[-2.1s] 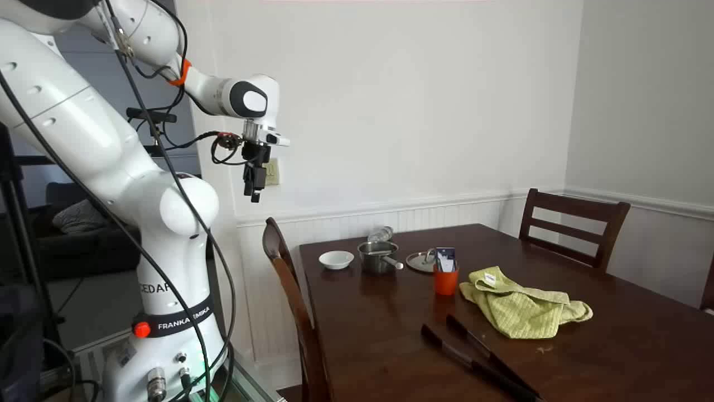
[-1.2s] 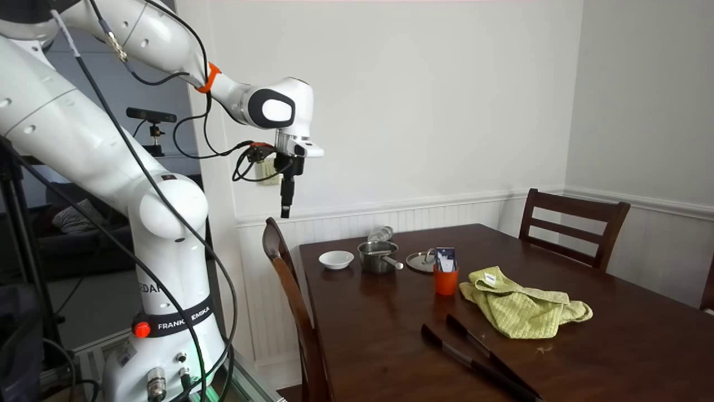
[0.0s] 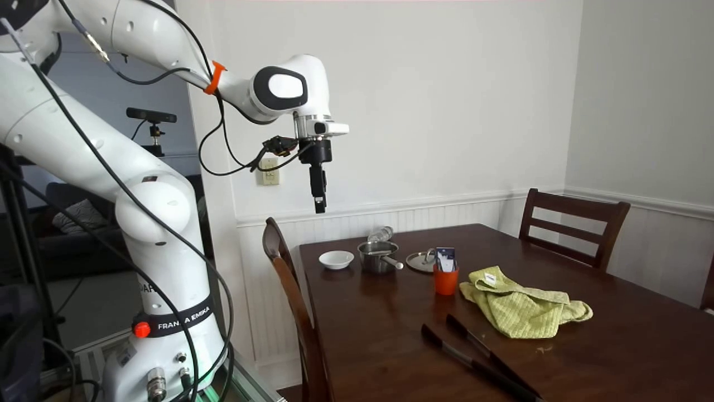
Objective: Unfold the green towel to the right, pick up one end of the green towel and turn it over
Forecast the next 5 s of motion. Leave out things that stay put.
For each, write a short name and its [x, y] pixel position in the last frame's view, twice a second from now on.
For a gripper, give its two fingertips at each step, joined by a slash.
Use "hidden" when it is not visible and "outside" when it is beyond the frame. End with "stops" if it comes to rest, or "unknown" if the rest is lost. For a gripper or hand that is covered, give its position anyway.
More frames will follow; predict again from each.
gripper: [322, 212]/[324, 208] [366, 214]/[368, 204] [421, 216]/[420, 206] [449, 222]/[447, 212] [461, 231]/[460, 220] [490, 258]/[483, 248] [490, 264]/[484, 254] [478, 277]/[473, 261] [483, 282]/[479, 266] [489, 282]/[483, 265] [485, 286]/[479, 268]

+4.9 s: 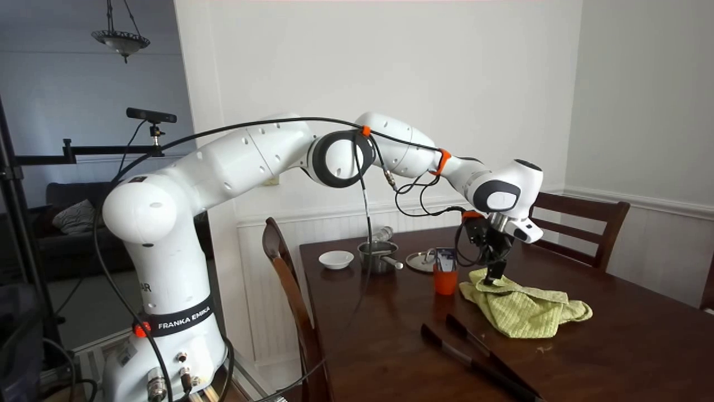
green towel: [523, 305] [523, 306] [526, 305] [532, 303] [557, 305] [569, 327] [579, 345] [569, 344] stops
gripper: [487, 285]/[480, 267] [481, 287]/[477, 276] [485, 279]/[484, 278] [532, 274]/[532, 273] [621, 276]/[621, 275] [666, 297]/[666, 296] [704, 332]/[709, 324] [658, 296]/[673, 275] [570, 277]/[589, 259] [527, 277]/[545, 262] [518, 279]/[537, 264]

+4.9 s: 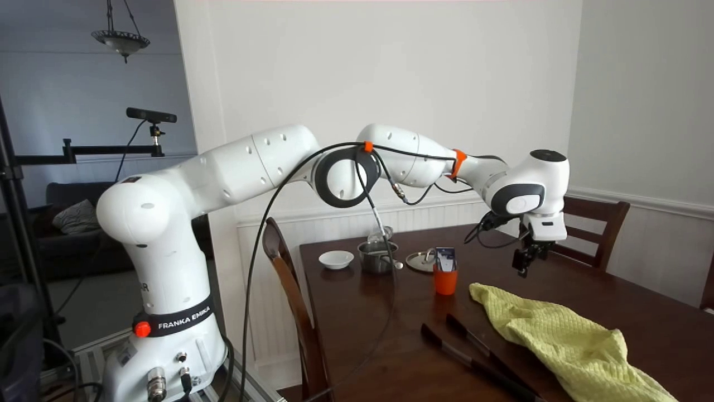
green towel: [569, 344] [569, 344] [569, 344] [569, 344] [569, 346] [572, 344] [593, 338] [642, 318] [646, 300] [611, 284] [612, 279]
gripper: [522, 277]/[541, 261] [520, 294]/[543, 280] [534, 305]/[553, 296] [542, 303]/[547, 301] [537, 311]/[546, 307] [542, 308]/[542, 308] [601, 267]/[601, 267] [657, 215]/[657, 215] [693, 184]/[694, 183] [599, 168]/[599, 168] [625, 174]/[625, 173]

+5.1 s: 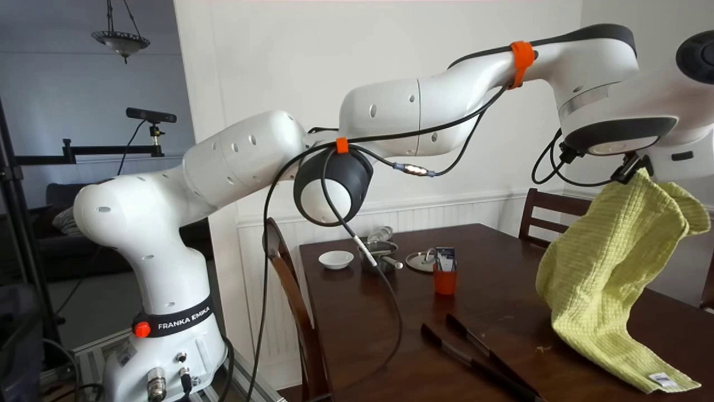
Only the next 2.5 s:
green towel: [614, 278] [611, 311] [617, 348] [611, 372] stops
gripper: [628, 174]/[629, 173] [621, 224]/[622, 223] [630, 312]/[630, 310] [656, 401]/[652, 394] [676, 335]/[663, 307] [629, 279]/[629, 251]

